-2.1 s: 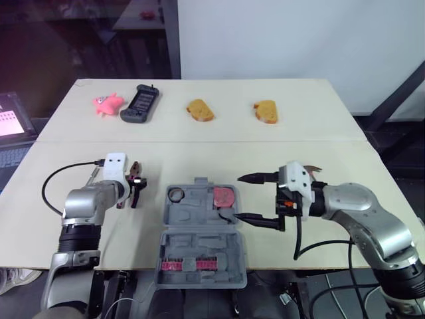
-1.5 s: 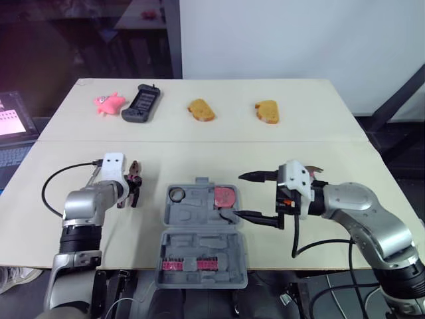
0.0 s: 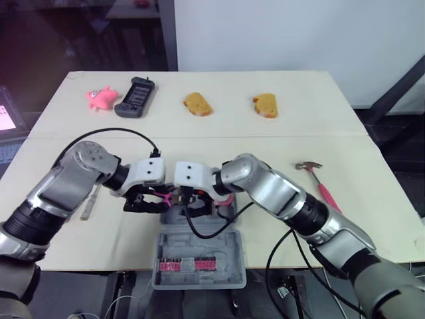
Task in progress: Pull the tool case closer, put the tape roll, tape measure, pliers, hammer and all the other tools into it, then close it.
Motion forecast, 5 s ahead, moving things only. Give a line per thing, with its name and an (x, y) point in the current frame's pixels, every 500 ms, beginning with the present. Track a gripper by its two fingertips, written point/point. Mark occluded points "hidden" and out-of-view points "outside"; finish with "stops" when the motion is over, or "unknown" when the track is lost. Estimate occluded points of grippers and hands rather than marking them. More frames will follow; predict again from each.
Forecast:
pink and black pliers: (161, 197) (161, 197) (163, 196) (167, 193) (187, 197) (189, 206) (189, 208) (189, 209) stops
left gripper: (175, 189)/(169, 208) (175, 190)/(170, 206) (168, 188)/(164, 207) (149, 181)/(149, 211) (113, 185)/(119, 214) (112, 186)/(116, 219) stops
right gripper: (181, 193)/(181, 213) (179, 195)/(180, 207) (181, 194)/(182, 201) (188, 191)/(189, 198) (207, 194)/(207, 201) (208, 202)/(209, 209) (207, 203)/(207, 210) (206, 205)/(206, 211) (202, 207)/(203, 214) (199, 205)/(202, 218) (193, 204)/(196, 219)

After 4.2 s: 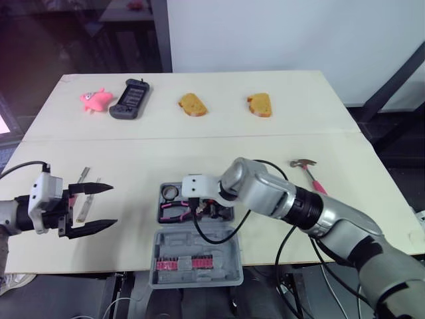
pink and black pliers: (188, 211) (189, 212) (189, 212) (189, 212) (190, 213) (191, 214) (191, 214) (191, 214) (193, 212) (197, 197) (198, 187)
grey tool case: (196, 235) (196, 234) (196, 234) (196, 234) (196, 235) (197, 235) (198, 235) (197, 235) (199, 233) (203, 216) (204, 204)
black tape roll: (169, 193) (170, 192) (170, 192) (170, 193) (171, 194) (171, 195) (172, 194) (171, 194) (174, 192) (178, 179) (182, 170)
pink tape measure: hidden hidden hidden (219, 195) (220, 196) (220, 197) (221, 196) (220, 196) (222, 195) (224, 182) (225, 173)
clear tester screwdriver: (88, 201) (88, 201) (88, 201) (89, 202) (90, 202) (91, 203) (93, 201) (92, 201) (94, 200) (98, 198) (98, 198)
left gripper: (114, 187)/(118, 221) (114, 187)/(118, 220) (114, 186)/(118, 218) (114, 184)/(119, 216) (115, 184)/(121, 215) (116, 183)/(122, 214) (124, 197)/(132, 224) (141, 219)/(145, 231) (160, 226)/(161, 228) (170, 208)/(171, 210) (173, 196)/(174, 198)
right gripper: (202, 207)/(203, 214) (198, 204)/(202, 220) (190, 203)/(193, 219) (186, 204)/(188, 218) (187, 206)/(189, 217) (189, 208)/(191, 216) (215, 207)/(216, 211) (234, 219)/(234, 221) (235, 225)/(235, 227) (233, 209)/(234, 211) (233, 199)/(234, 201)

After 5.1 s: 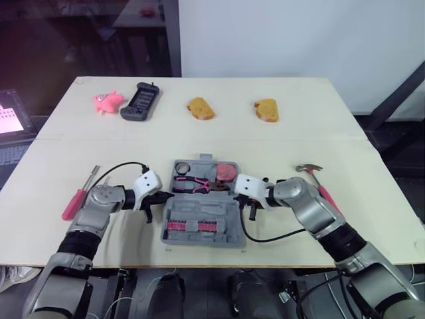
black tape roll: (183, 168) (182, 170) (181, 171) (177, 174) (177, 174) (178, 173) (177, 173) (175, 174) (177, 173) stops
left gripper: (173, 194)/(174, 196) (173, 196)/(174, 198) (172, 198)/(173, 199) (170, 201)/(171, 202) (171, 201)/(171, 202) (126, 202)/(128, 206) (42, 195)/(60, 217) (22, 209)/(44, 228) (58, 203)/(88, 213) (78, 194)/(106, 201) (87, 193)/(111, 197)
right gripper: (233, 198)/(234, 200) (233, 199)/(234, 201) (233, 200)/(233, 202) (231, 201)/(232, 203) (231, 201)/(232, 203) (268, 194)/(267, 198) (349, 201)/(334, 224) (363, 200)/(346, 223) (290, 167)/(278, 197) (256, 174)/(249, 210) (244, 177)/(238, 214)

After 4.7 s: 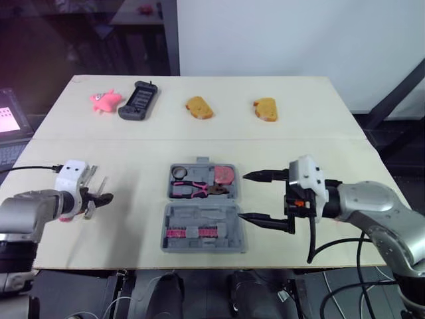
clear tester screwdriver: (95, 199) (95, 199) (95, 199) (108, 194) (146, 188) (174, 199) (185, 205) (192, 206) (194, 206) stops
left gripper: (86, 191)/(113, 196) (87, 194)/(109, 197) (88, 197)/(106, 198) (107, 192)/(114, 194) (148, 185)/(151, 188) (174, 196)/(177, 201) (178, 203)/(179, 209) (185, 203)/(186, 208) (187, 203)/(188, 208) stops
right gripper: (242, 177)/(237, 215) (245, 176)/(238, 213) (248, 176)/(240, 211) (248, 175)/(240, 209) (248, 175)/(238, 208) (249, 177)/(237, 208) (249, 176)/(235, 207) (247, 177)/(233, 207) (246, 178)/(229, 207) stops

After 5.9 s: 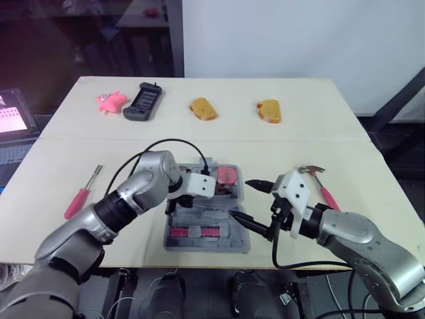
clear tester screwdriver: (198, 206) (200, 205) (198, 205) (202, 205) (204, 205) (203, 206) (201, 206) (200, 205) (200, 205) (202, 205) (206, 206)
left gripper: (191, 203)/(192, 207) (194, 202)/(195, 207) (193, 202)/(193, 207) (197, 202)/(197, 207) (199, 203)/(199, 207) (199, 203)/(199, 207) (197, 203)/(197, 208) (195, 202)/(195, 207) (196, 202)/(196, 207) (197, 202)/(197, 207) (204, 203)/(203, 208)

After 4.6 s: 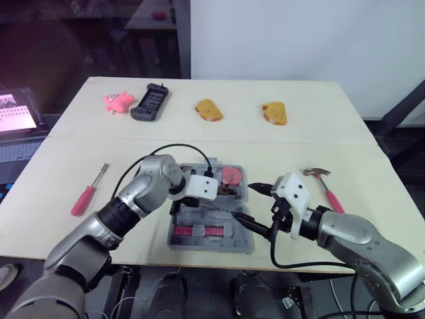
clear tester screwdriver: (203, 205) (206, 206) (204, 207) (199, 208) (194, 210) (193, 209) (193, 209) (193, 209) (192, 209) (192, 210) (192, 214)
left gripper: (198, 202)/(198, 207) (203, 203)/(203, 208) (200, 204)/(200, 208) (198, 203)/(196, 214) (198, 199)/(192, 223) (196, 191)/(192, 215) (195, 182)/(187, 207) (193, 188)/(181, 212) (194, 194)/(183, 215) (196, 199)/(185, 219) (193, 206)/(189, 214)

